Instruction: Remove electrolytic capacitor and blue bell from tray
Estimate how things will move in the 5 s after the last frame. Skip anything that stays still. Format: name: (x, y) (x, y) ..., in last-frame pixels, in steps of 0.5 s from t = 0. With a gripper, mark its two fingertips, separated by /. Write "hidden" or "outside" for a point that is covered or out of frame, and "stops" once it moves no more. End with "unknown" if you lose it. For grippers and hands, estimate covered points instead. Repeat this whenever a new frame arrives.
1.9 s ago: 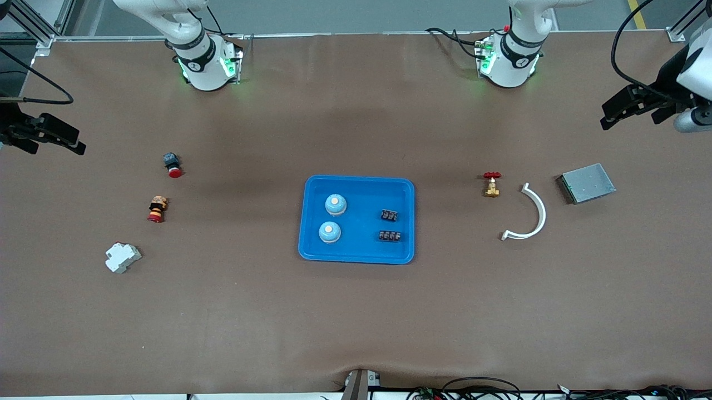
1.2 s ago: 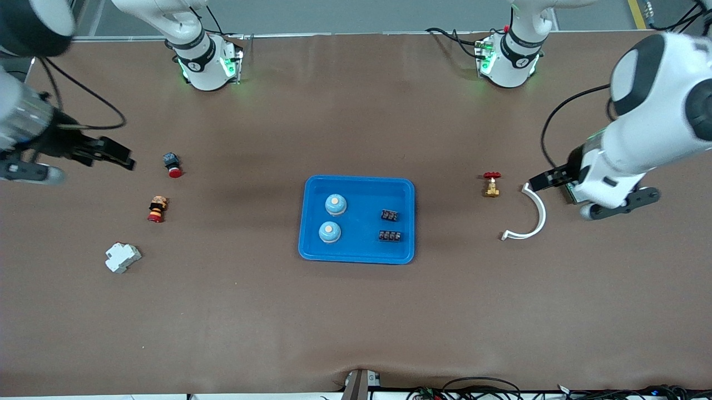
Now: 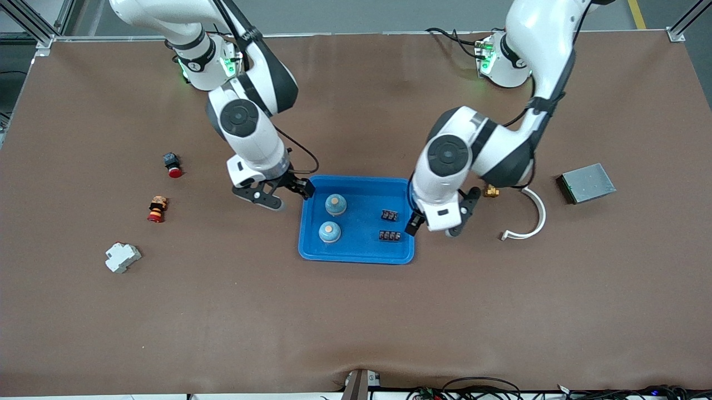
blue bell: (335, 204) (335, 204) (335, 204) (335, 204) (335, 204) (335, 204) (323, 206) (302, 208) (279, 210) (244, 209) (209, 208)
black electrolytic capacitor: (389, 216) (389, 216) hidden hidden (396, 237) (428, 247) (467, 252) (495, 249) (519, 243) (521, 231) (523, 219)
robot's left gripper: (414, 227)/(430, 199) (397, 224)/(408, 197) (389, 221)/(394, 201) (388, 225)/(391, 206) (390, 228)/(391, 218) (422, 247)/(424, 236) (477, 257)/(480, 245) (521, 254)/(526, 243) (515, 235)/(521, 226) (523, 222)/(529, 214) (520, 214)/(527, 205)
robot's right gripper: (277, 187)/(306, 197) (305, 192)/(331, 203) (315, 200)/(341, 212) (319, 200)/(344, 211) (321, 199)/(346, 210) (328, 204)/(345, 211) (329, 206)/(346, 213) (308, 208)/(328, 215) (261, 206)/(283, 210) (224, 206)/(247, 207) (196, 208)/(217, 207)

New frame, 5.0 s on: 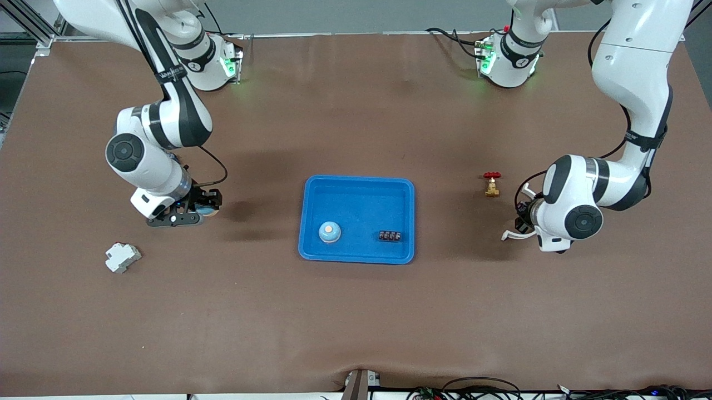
black electrolytic capacitor: (389, 236) (389, 236) (389, 236) (389, 236) (389, 236) (389, 236) (389, 236) (389, 238) (428, 247) (475, 251) (519, 250)
robot's left gripper: (521, 213)/(527, 205) (524, 226)/(539, 205) (492, 244)/(509, 216) (454, 238)/(470, 210) (397, 239)/(408, 211) (388, 243)/(395, 217) (388, 247)/(392, 225) (387, 245)/(389, 235) (419, 249)/(422, 239) (483, 255)/(488, 244) (543, 256)/(548, 246)
robot's right gripper: (195, 208)/(216, 207) (188, 208)/(208, 206) (192, 204)/(211, 202) (196, 205)/(215, 203) (198, 207)/(216, 205) (193, 208)/(219, 205) (194, 210)/(221, 207) (234, 206)/(262, 208) (281, 203)/(309, 210) (302, 218)/(329, 228) (311, 223)/(338, 234)

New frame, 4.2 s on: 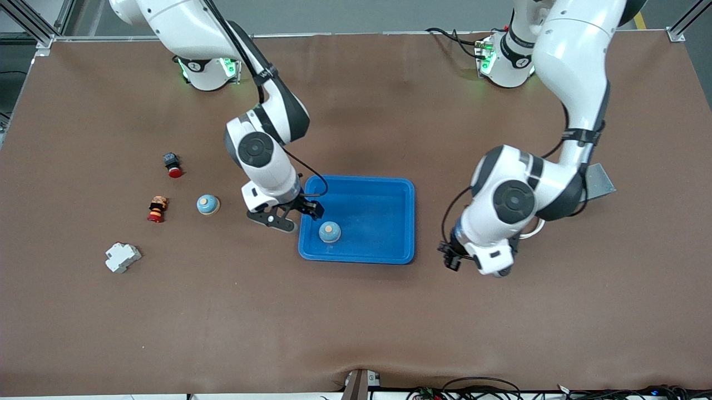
blue bell: (329, 232) (329, 232) (329, 232) (329, 232) (329, 232) (329, 232) (312, 236) (270, 244) (242, 245) (214, 246) (196, 246)
black electrolytic capacitor: (447, 251) (492, 251) (536, 250) (549, 247) (553, 244) stops
robot's left gripper: (447, 257)/(451, 246) (509, 256)/(514, 245) (541, 253)/(548, 244) (546, 251)/(553, 242) (549, 246)/(556, 238) (557, 245)/(564, 237) (556, 245)/(564, 237) (552, 243)/(559, 235) (557, 246)/(564, 238) (552, 250)/(563, 238) (566, 255)/(588, 232)
robot's right gripper: (287, 208)/(315, 217) (306, 221)/(333, 231) (312, 224)/(338, 235) (312, 227)/(338, 238) (316, 230)/(337, 239) (317, 229)/(335, 237) (303, 231)/(323, 238) (250, 248)/(271, 251) (213, 251)/(233, 251) (193, 251)/(212, 249) (185, 251)/(204, 248)

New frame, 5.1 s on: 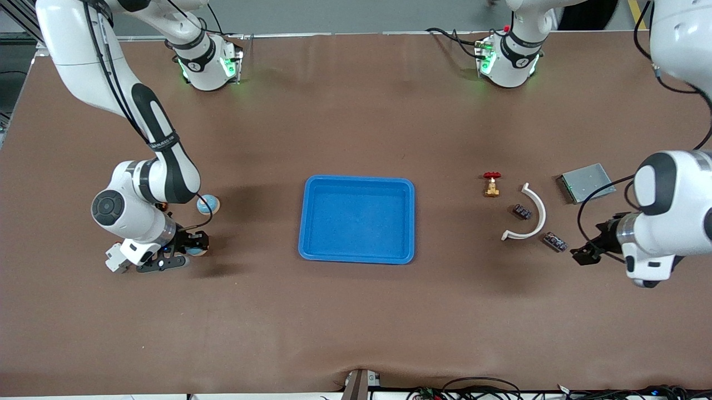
robot's left gripper: (574, 252)/(597, 229) (606, 236)/(634, 212) (617, 212)/(653, 191) (628, 175)/(673, 163) (623, 142)/(669, 131) (623, 134)/(669, 122) (613, 134)/(659, 124) (615, 141)/(662, 133) (614, 147)/(661, 139) (614, 141)/(661, 133) (626, 137)/(674, 131)
robot's right gripper: (186, 251)/(205, 247) (181, 253)/(201, 249) (186, 252)/(205, 248) (188, 253)/(206, 249) (188, 253)/(207, 249) (187, 254)/(209, 249) (176, 251)/(205, 246) (144, 226)/(175, 222) (101, 204)/(137, 201) (77, 176)/(118, 174) (57, 165)/(100, 164)

